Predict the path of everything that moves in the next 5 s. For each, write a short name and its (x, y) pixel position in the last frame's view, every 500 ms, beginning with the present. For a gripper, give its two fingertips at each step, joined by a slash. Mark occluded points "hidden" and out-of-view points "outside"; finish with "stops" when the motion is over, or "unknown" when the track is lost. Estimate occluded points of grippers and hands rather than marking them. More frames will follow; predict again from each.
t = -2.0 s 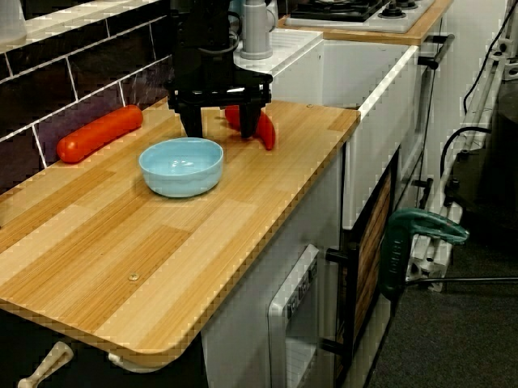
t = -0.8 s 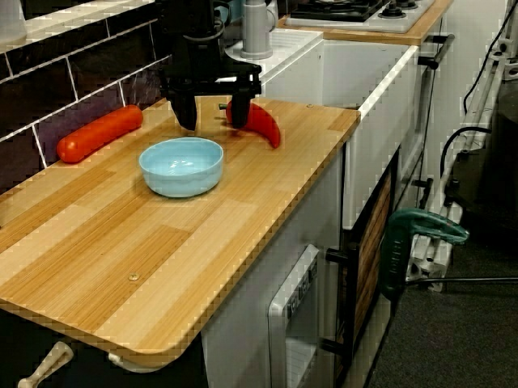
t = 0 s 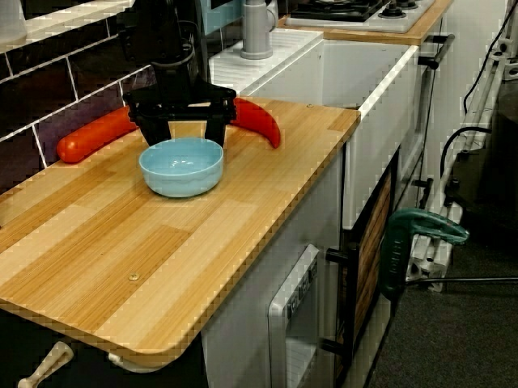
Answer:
light blue bowl: (181, 167) (171, 179) (164, 188) (164, 192) stops
red chili pepper: (254, 120) (254, 120) (254, 120) (254, 120) (254, 120) (254, 120) (254, 120) (254, 120) (254, 120) (248, 108) (237, 88)
black robot gripper: (163, 154)/(213, 151) (154, 161)/(207, 159) (151, 162)/(206, 158) (159, 154)/(213, 144) (167, 145)/(219, 130) (198, 129)/(246, 112) (222, 115)/(267, 99) (233, 110)/(276, 96) (237, 120)/(278, 105) (231, 120)/(270, 105) (221, 102)/(258, 89)

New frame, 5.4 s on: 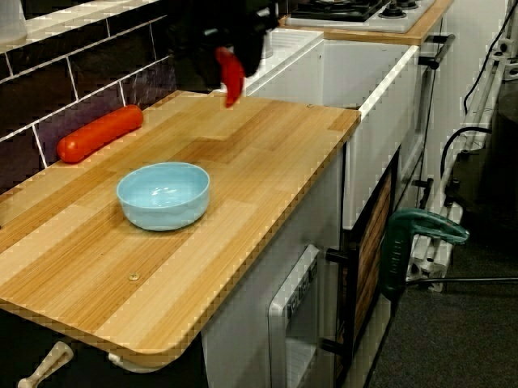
light blue bowl: (163, 196) (163, 196) (163, 196) (163, 196) (170, 198) (176, 199) stops
red chili pepper: (229, 73) (209, 108) (188, 143) (168, 179) (168, 183) (172, 179) stops
black robot gripper: (213, 88)/(248, 76) (191, 123)/(229, 112) (169, 159)/(210, 148) (148, 194)/(191, 184) (149, 198)/(202, 182) (146, 191)/(209, 169) (103, 170)/(174, 148) (98, 197)/(170, 184) (94, 224)/(166, 220) (107, 241)/(176, 242) (132, 252)/(195, 255)

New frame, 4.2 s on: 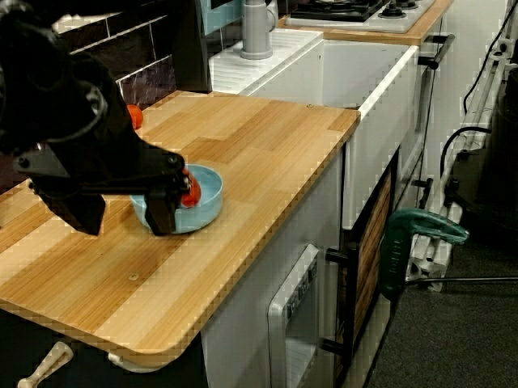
light blue bowl: (176, 199) (176, 199) (178, 192) (193, 176) (216, 161) (236, 147) (244, 134) (254, 124) (265, 116) (270, 113) (271, 113)
red chili pepper: (172, 179) (172, 178) (174, 171) hidden hidden hidden (247, 114) (254, 109) (266, 102) (272, 98) (272, 97)
black robot gripper: (92, 234)/(164, 234) (117, 246)/(184, 247) (134, 243)/(195, 246) (151, 222)/(208, 225) (176, 204)/(231, 206) (198, 185)/(251, 186) (208, 165)/(260, 163) (221, 153)/(273, 150) (237, 146)/(287, 143) (242, 142)/(292, 139) (240, 140)/(290, 137)

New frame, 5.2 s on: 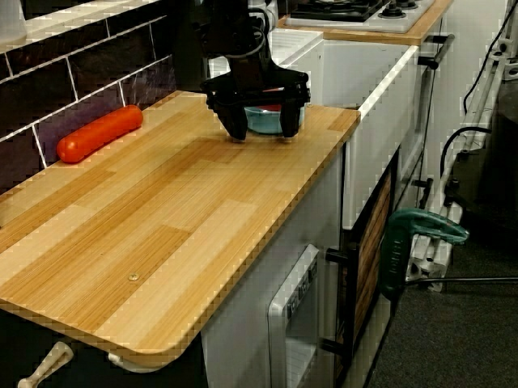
light blue bowl: (271, 112) (272, 112) (272, 112) (272, 112) (272, 112) (272, 112) (272, 112) (272, 112) (268, 112) (263, 113) (260, 113)
black robot gripper: (240, 139)/(290, 137) (241, 144)/(292, 140) (243, 138)/(295, 132) (247, 119)/(301, 110) (251, 99)/(306, 87) (261, 92)/(308, 75) (267, 93)/(309, 73) (269, 108)/(307, 87) (268, 112)/(304, 91) (267, 113)/(299, 93) (256, 113)/(288, 93)

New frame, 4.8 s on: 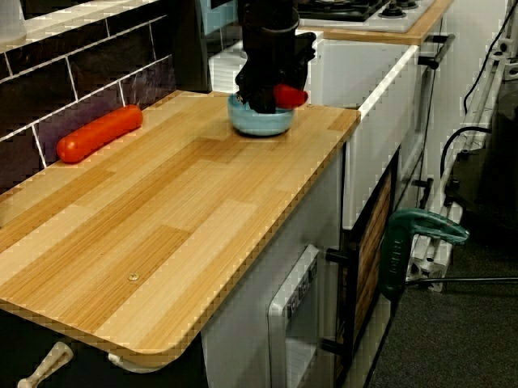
red chili pepper: (278, 93) (256, 91) (234, 88) (216, 112) (199, 153) (186, 186) (184, 188) (186, 182) (189, 170) stops
black robot gripper: (266, 113)/(297, 94) (241, 113)/(274, 93) (215, 112)/(250, 92) (194, 133)/(233, 111) (176, 168)/(219, 144) (163, 196)/(209, 170) (170, 193)/(217, 166) (172, 179)/(219, 153) (170, 157)/(216, 135) (161, 147)/(210, 134) (152, 138)/(204, 132)

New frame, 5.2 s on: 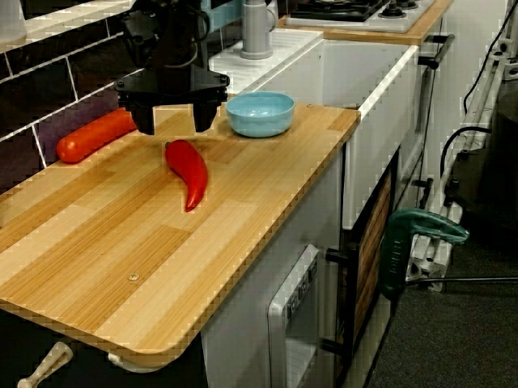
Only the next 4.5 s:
black robot gripper: (148, 134)/(202, 132) (153, 127)/(204, 126) (158, 120)/(207, 120) (161, 114)/(208, 114) (161, 108)/(208, 110) (162, 103)/(209, 105) (156, 99)/(203, 102) (149, 99)/(197, 101) (147, 106)/(193, 109) (145, 112)/(189, 116)

